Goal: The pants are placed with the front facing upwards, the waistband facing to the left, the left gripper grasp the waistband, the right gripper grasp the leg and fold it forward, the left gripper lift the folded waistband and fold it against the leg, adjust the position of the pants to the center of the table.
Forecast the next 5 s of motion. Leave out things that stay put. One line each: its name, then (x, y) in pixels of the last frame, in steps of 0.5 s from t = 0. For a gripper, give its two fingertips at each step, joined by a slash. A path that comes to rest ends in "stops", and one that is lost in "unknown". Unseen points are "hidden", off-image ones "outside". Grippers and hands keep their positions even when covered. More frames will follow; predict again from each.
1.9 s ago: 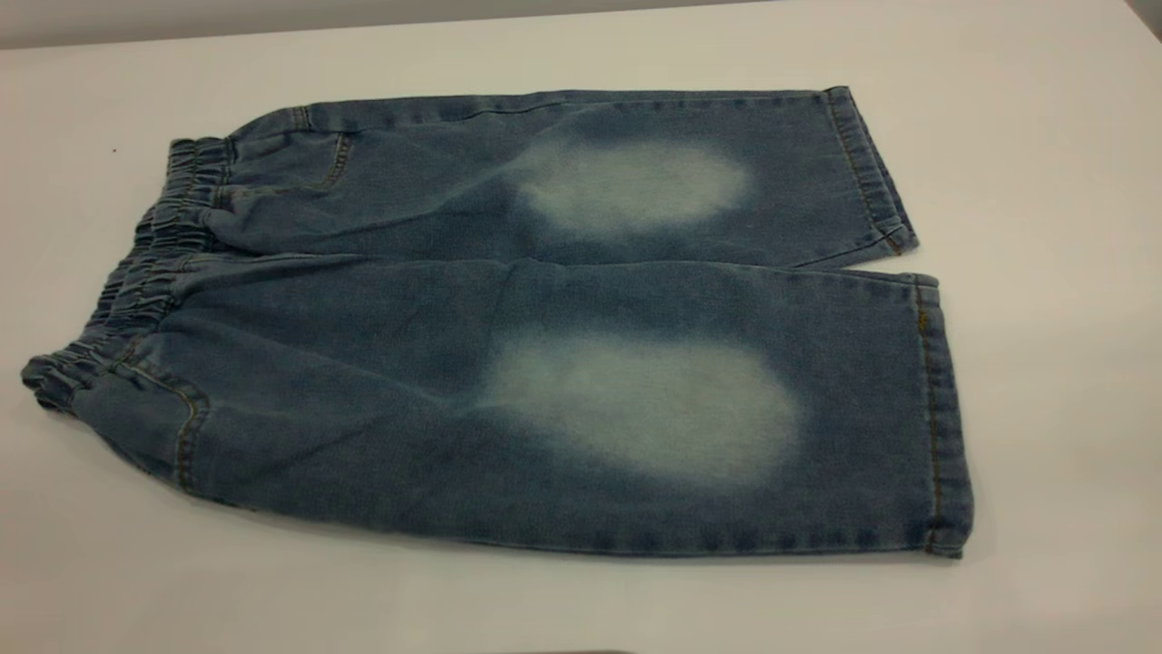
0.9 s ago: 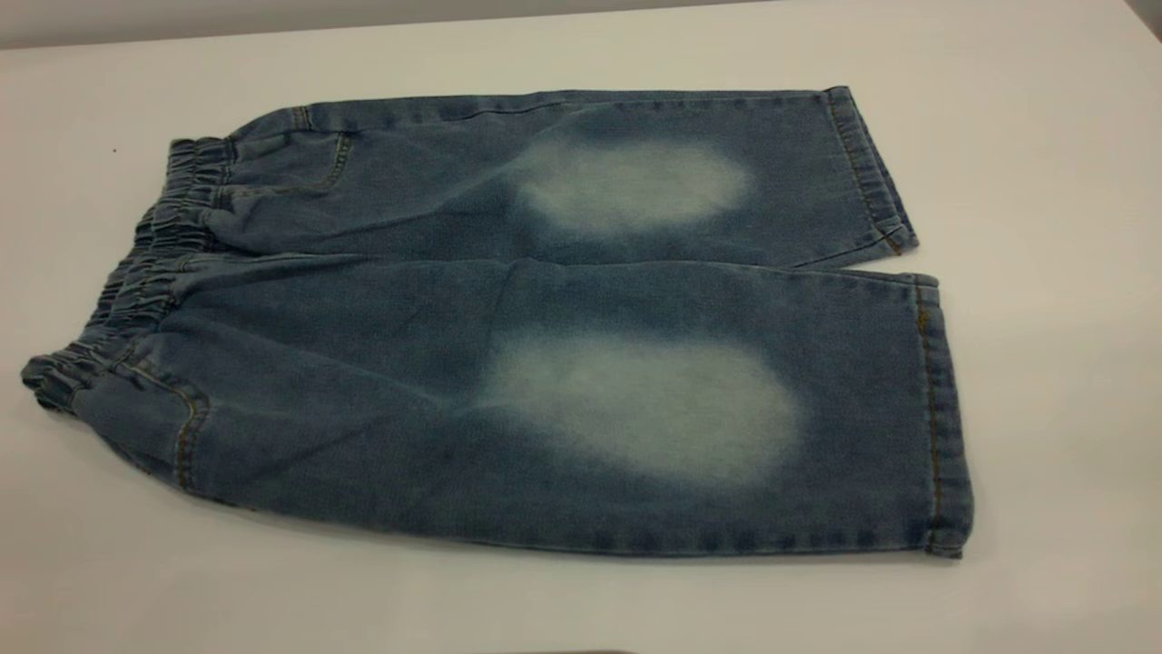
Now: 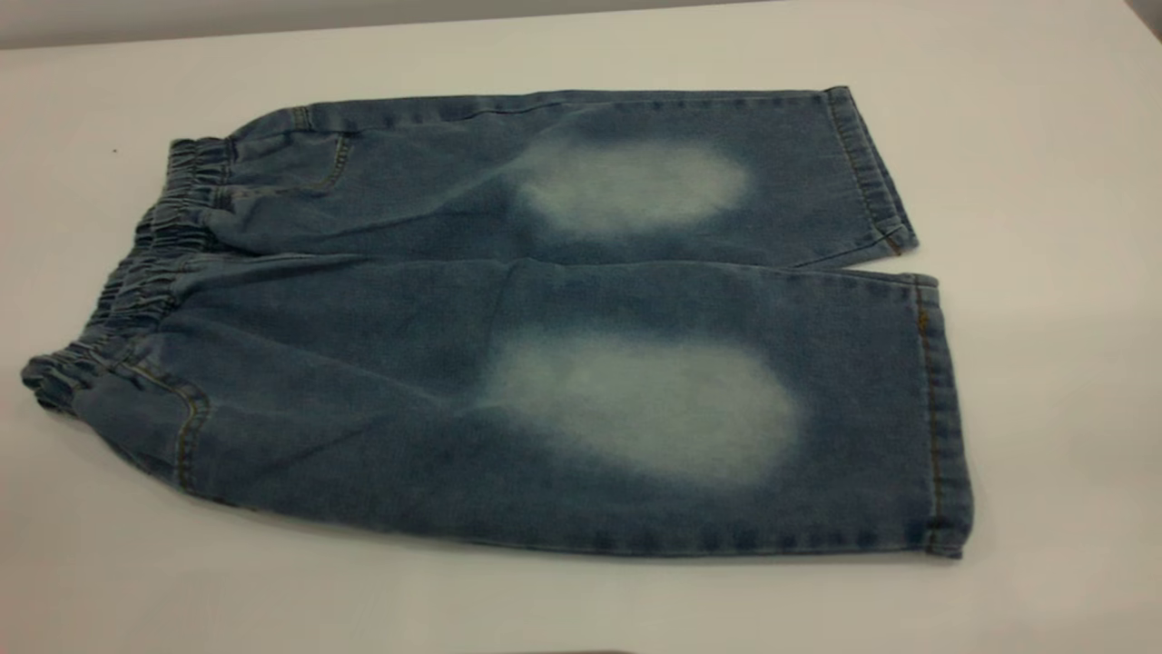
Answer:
left gripper: outside outside outside (85, 340)/(0, 372) (102, 360)/(2, 398) (133, 376)/(47, 409) (154, 363)/(96, 386) (152, 318)/(109, 332) (151, 273)/(121, 279) stops
right gripper: outside outside (1069, 127)/(1160, 185) (993, 121)/(1098, 169) (977, 111)/(1086, 157) (980, 109)/(1088, 154) (963, 180)/(1073, 224) (920, 354)/(1032, 392) (877, 528)/(991, 560) (841, 505)/(955, 547) (851, 509)/(933, 537)

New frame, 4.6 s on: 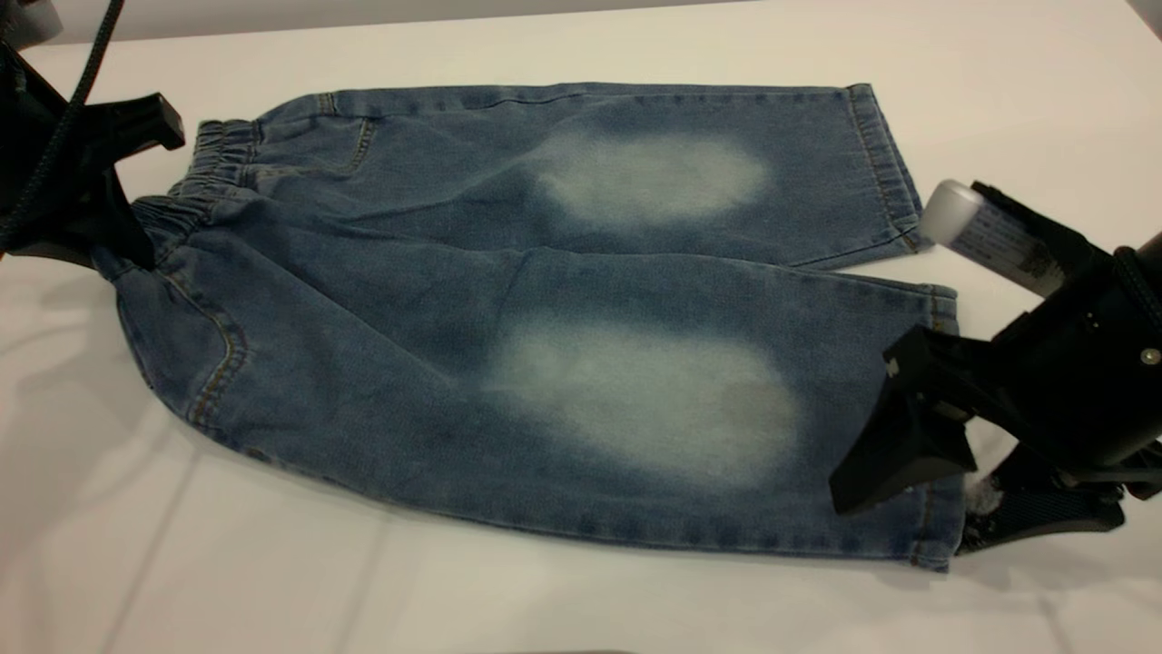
blue denim pants: (552, 309) (550, 309) (515, 295) (481, 252) (470, 228) (469, 221) (469, 222) (467, 222) (459, 207) (451, 193) (442, 180)
left gripper: (151, 265)/(123, 271) (151, 267)/(123, 271) (139, 280)/(112, 284) (96, 172)/(72, 179) (96, 132)/(76, 147) (109, 138)/(90, 156) (114, 146)/(94, 164) (113, 147)/(93, 165) outside outside outside
right gripper: (837, 498)/(951, 541) (853, 510)/(930, 536) (815, 358)/(847, 377) (742, 105)/(776, 116) (757, 40)/(780, 55) (763, 27)/(785, 45) (739, 93)/(789, 127) (710, 164)/(791, 215) (715, 109)/(782, 144) (719, 53)/(774, 73) (723, 2)/(766, 7)

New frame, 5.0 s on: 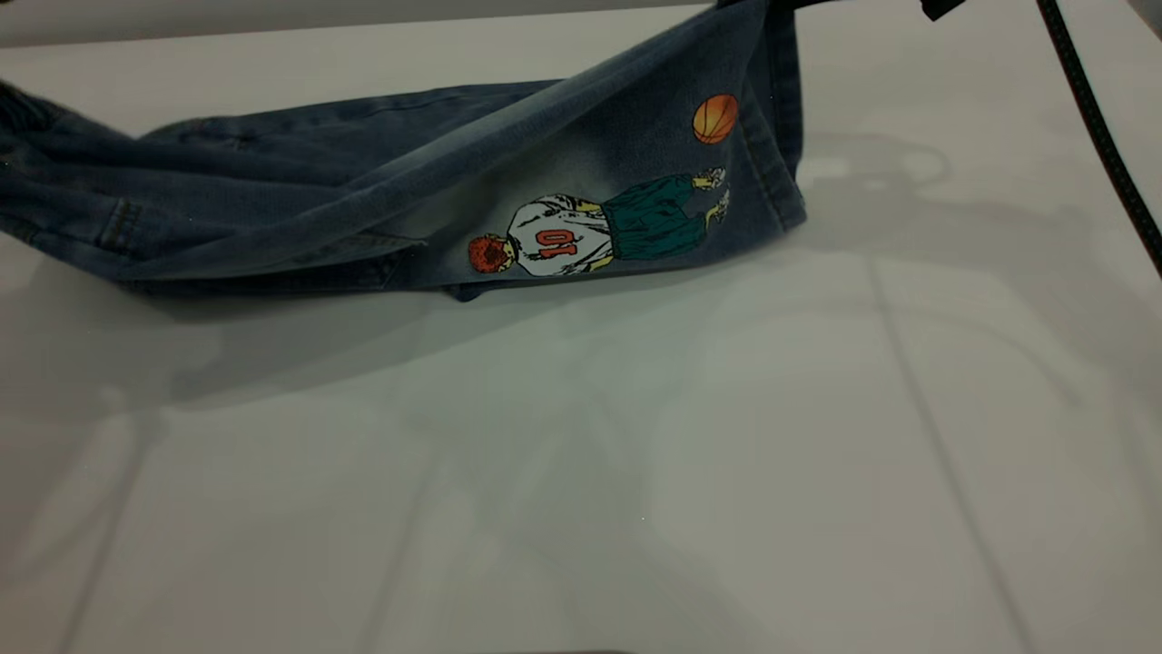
blue denim pants: (443, 180) (432, 179) (421, 178) (416, 178) (407, 176) stops
left gripper: outside outside (113, 136)/(94, 151) (127, 159)/(101, 179) (123, 160)/(87, 203) (89, 134)/(36, 161) outside outside outside outside (15, 196)/(0, 245)
right gripper: (723, 2)/(766, 7) outside outside (690, 0)/(715, 5) (694, 15)/(714, 31) (695, 31)/(712, 39) (718, 22)/(727, 35) (684, 43)/(737, 69) (655, 62)/(737, 93) stops

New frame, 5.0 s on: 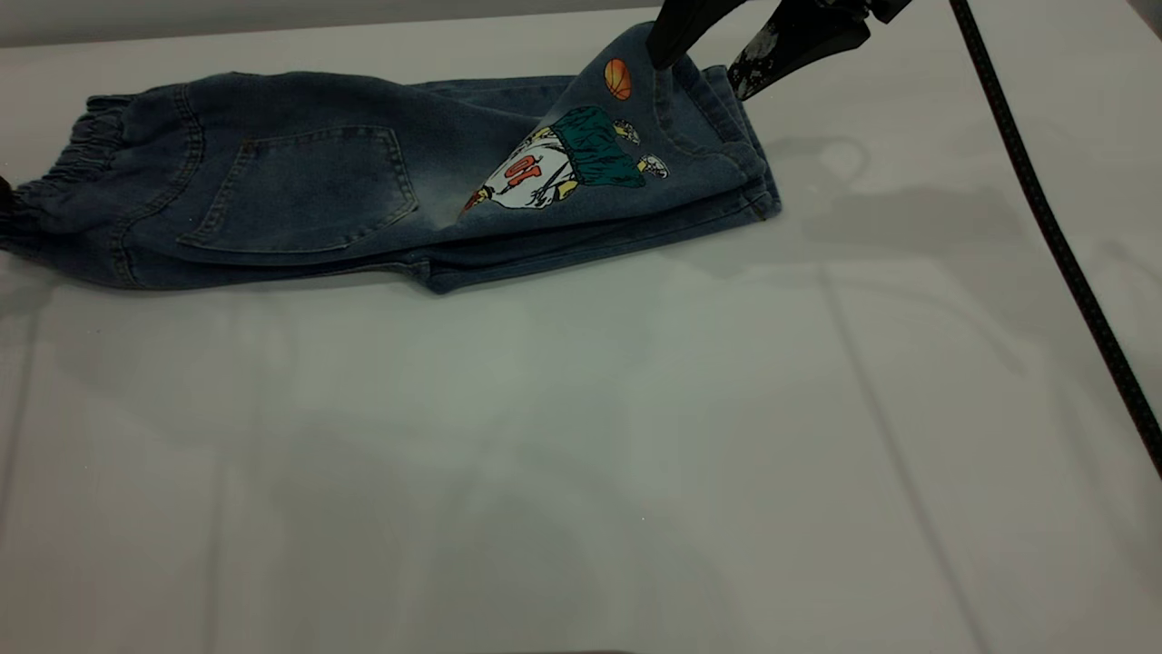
blue denim pants: (399, 171) (399, 171) (404, 170) (437, 160) (438, 135) (443, 148) (463, 176) (526, 164) (539, 169) (549, 175) (554, 178)
left gripper: (15, 196)/(0, 245) (64, 207)/(20, 260) (93, 221)/(55, 256) (117, 207)/(100, 222) outside outside outside outside outside outside outside
right gripper: (655, 64)/(737, 94) (655, 64)/(737, 94) (634, 46)/(714, 84) (541, 21)/(624, 57) (465, 64)/(547, 86) (345, 196)/(431, 211) outside outside outside outside outside

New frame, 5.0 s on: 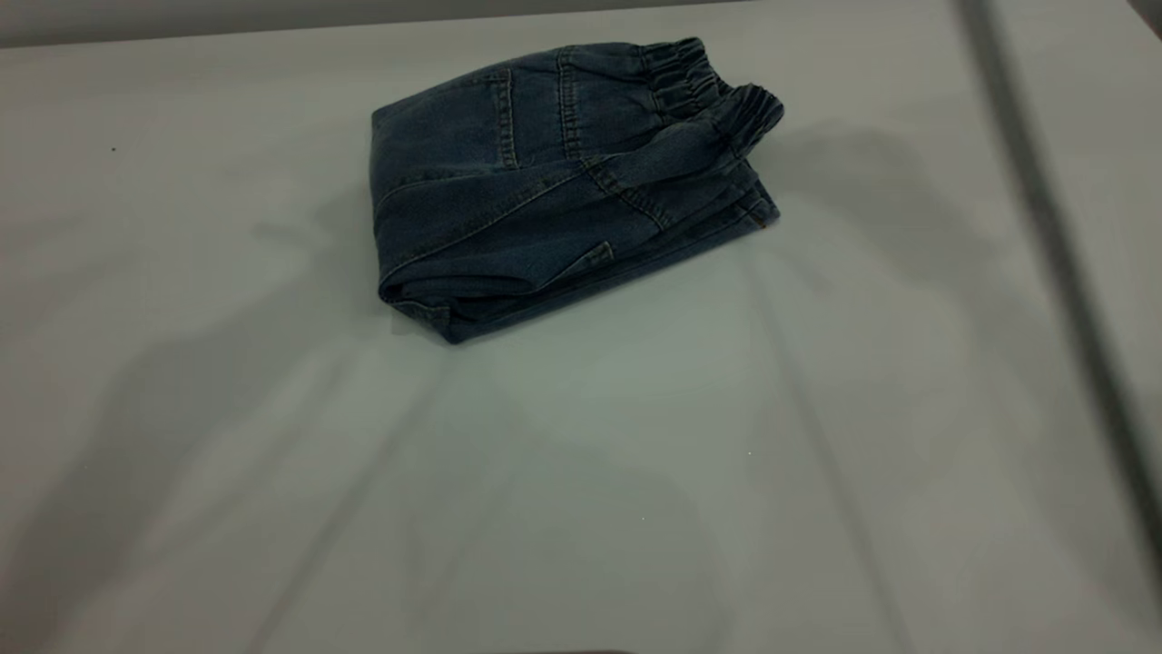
blue denim pants: (554, 178) (554, 181) (571, 177) (601, 168) (632, 159) (646, 154) stops
right gripper: outside (554, 229)/(628, 178) (563, 220)/(641, 178) (579, 205)/(663, 178) (595, 189)/(685, 178) outside outside outside outside outside outside

